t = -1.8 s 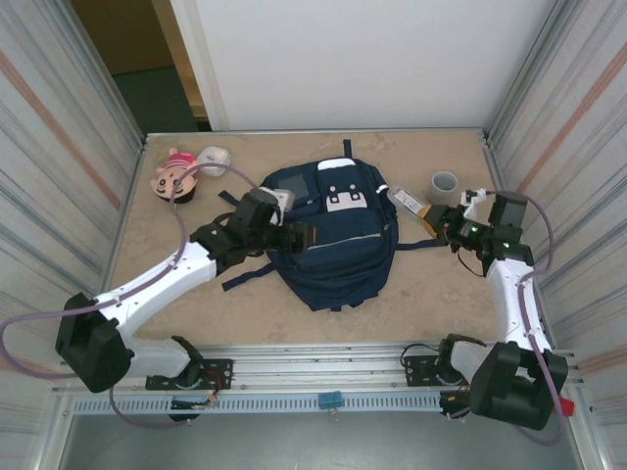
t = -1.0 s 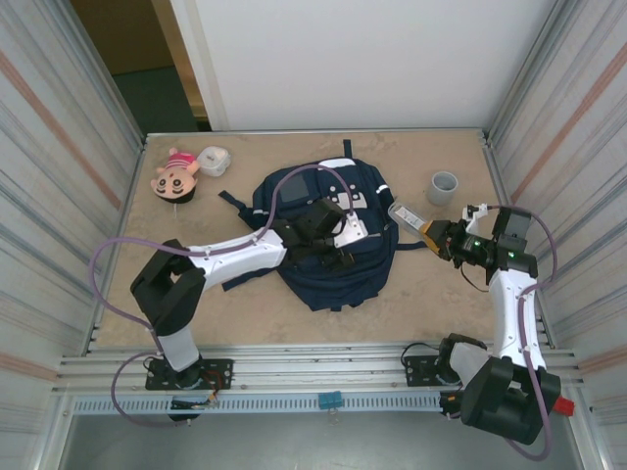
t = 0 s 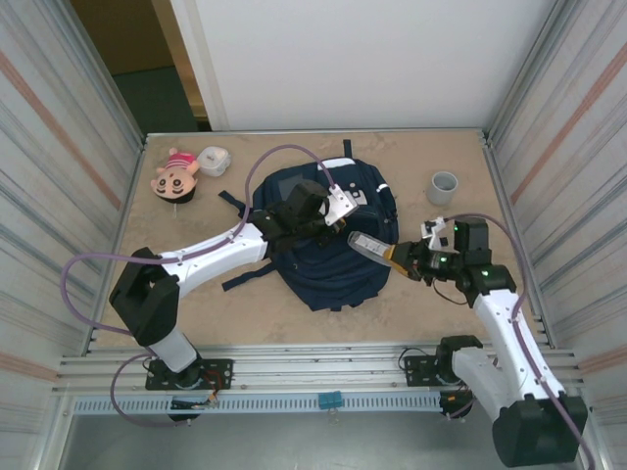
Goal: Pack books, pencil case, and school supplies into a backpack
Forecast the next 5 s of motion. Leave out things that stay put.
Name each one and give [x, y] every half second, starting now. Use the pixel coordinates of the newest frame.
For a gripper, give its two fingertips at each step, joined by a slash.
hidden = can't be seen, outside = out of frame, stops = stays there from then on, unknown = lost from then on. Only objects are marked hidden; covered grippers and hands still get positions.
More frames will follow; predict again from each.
clear plastic pencil case: [373, 250] [366, 244] [360, 238] [353, 232] [346, 229] [342, 224] hidden hidden hidden hidden hidden
robot's left gripper: [341, 219]/[342, 221] [342, 218]/[343, 219] [343, 214]/[344, 216] [342, 214]/[343, 215] [344, 216]/[346, 217] [340, 212]/[348, 222] [290, 213]/[306, 232] [285, 237]/[292, 264] [291, 236]/[292, 258] [287, 240]/[290, 263] [287, 255]/[287, 256]
robot's right gripper: [385, 255]/[388, 259] [352, 245]/[355, 249] [361, 219]/[365, 233] [368, 231]/[372, 241] [358, 235]/[358, 238] [356, 220]/[361, 229] [360, 239]/[369, 254] [351, 240]/[360, 256] [346, 241]/[353, 254] [345, 236]/[347, 240] [344, 227]/[346, 231]

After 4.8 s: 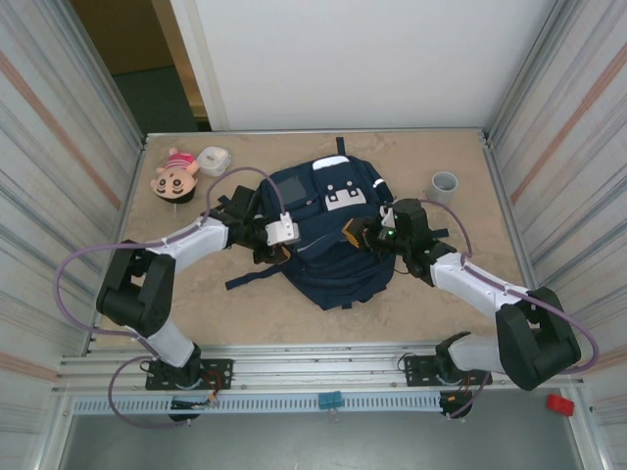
robot's left gripper: [288, 245]/[290, 256] [286, 256]/[286, 256] [288, 263]/[288, 263] [291, 265]/[291, 265] [291, 261]/[296, 275] [276, 248]/[287, 268] [286, 245]/[295, 266] [288, 249]/[292, 257] [295, 259]/[296, 259] [292, 249]/[299, 263] [298, 259]/[299, 260]
robot's right gripper: [344, 228]/[345, 231] [339, 230]/[344, 239] [324, 244]/[325, 246] [319, 240]/[320, 242] [316, 235]/[317, 237] [318, 233]/[319, 234] [319, 232]/[320, 234] [322, 229]/[323, 231] stops

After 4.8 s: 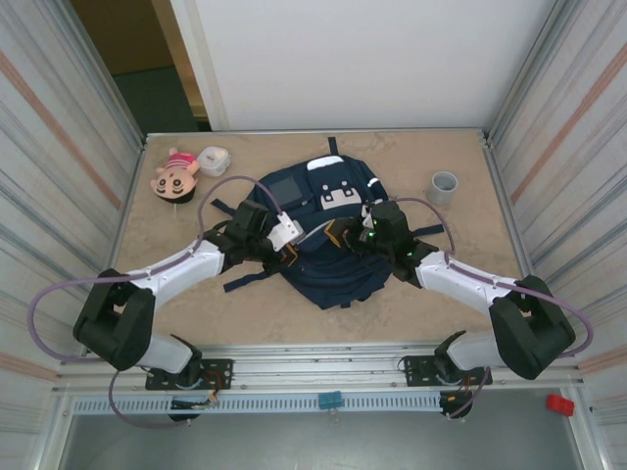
navy blue backpack: [324, 228] [327, 229] [331, 230] [334, 230] [336, 231] [331, 239] stops
robot's left gripper: [296, 256]/[296, 256] [303, 263]/[303, 263] [309, 259]/[316, 275] [304, 237]/[308, 266] [317, 251]/[317, 253] [315, 262]/[316, 263] [318, 263]/[319, 264] [324, 264]/[325, 265] stops
robot's right gripper: [327, 228]/[328, 229] [327, 227]/[328, 229] [331, 229]/[332, 231] [342, 236]/[343, 237] [350, 233]/[351, 235] [350, 214]/[356, 222] [361, 238]/[375, 241] [335, 265]/[352, 262] [337, 264]/[353, 261] [345, 260]/[348, 259] [353, 255]/[355, 255]

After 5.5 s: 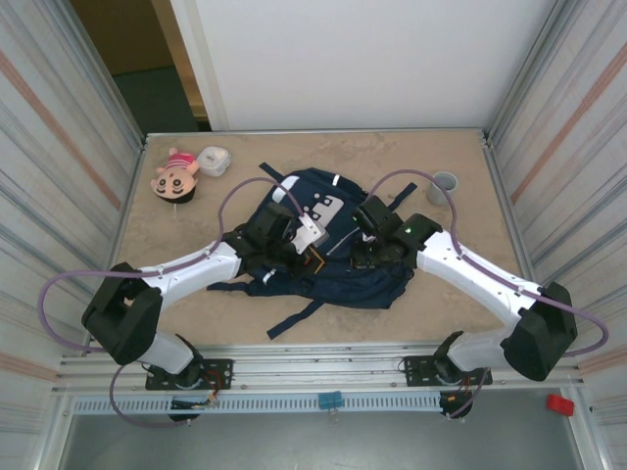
navy blue backpack: [328, 242] [327, 242] [323, 242] [322, 242] [326, 243] [333, 244] [336, 245] [333, 245] [328, 244] [316, 240] [312, 239]
robot's left gripper: [322, 263]/[323, 264] [321, 262]/[322, 263] [305, 253]/[315, 265] [260, 265]/[281, 263] [259, 273]/[274, 265] [266, 227]/[280, 217] [267, 229]/[278, 215] [288, 260]/[295, 247] [293, 257]/[294, 255] [271, 251]/[272, 249] [259, 236]/[276, 228]
robot's right gripper: [357, 258]/[361, 258] [365, 254]/[366, 254] [370, 256]/[370, 256] [365, 260]/[366, 260] [360, 270]/[361, 270] [321, 282]/[322, 282] [302, 275]/[303, 275] [301, 276]/[302, 276] [304, 275]/[305, 275] [360, 264]/[361, 264] [359, 263]/[359, 263]

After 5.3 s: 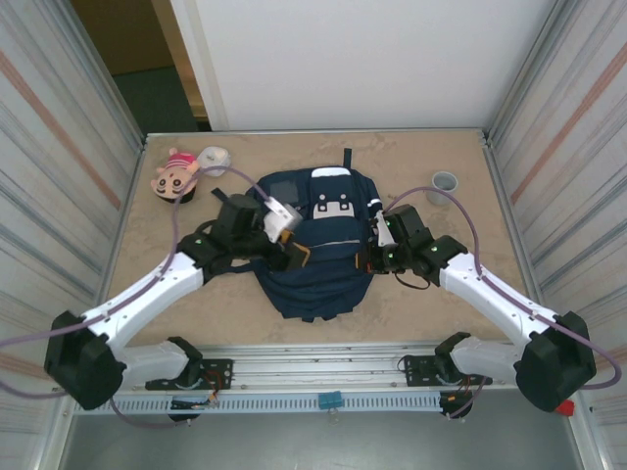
robot's left gripper: [295, 238]/[308, 254] [337, 244]/[339, 262] [343, 255]/[343, 256] [338, 260]/[338, 261] [316, 211]/[327, 237] [255, 226]/[281, 233] [255, 258]/[274, 260] [249, 191]/[278, 194] [190, 195]/[231, 204] [196, 238]/[231, 245] [189, 216]/[223, 218]
robot's right gripper: [358, 261]/[358, 261] [355, 261]/[356, 261] [365, 254]/[366, 254] [363, 249]/[364, 249] [365, 209]/[393, 219] [348, 231]/[378, 237] [351, 254]/[372, 261] [372, 187]/[404, 194] [432, 186]/[471, 187] [417, 239]/[449, 243] [419, 217]/[450, 221]

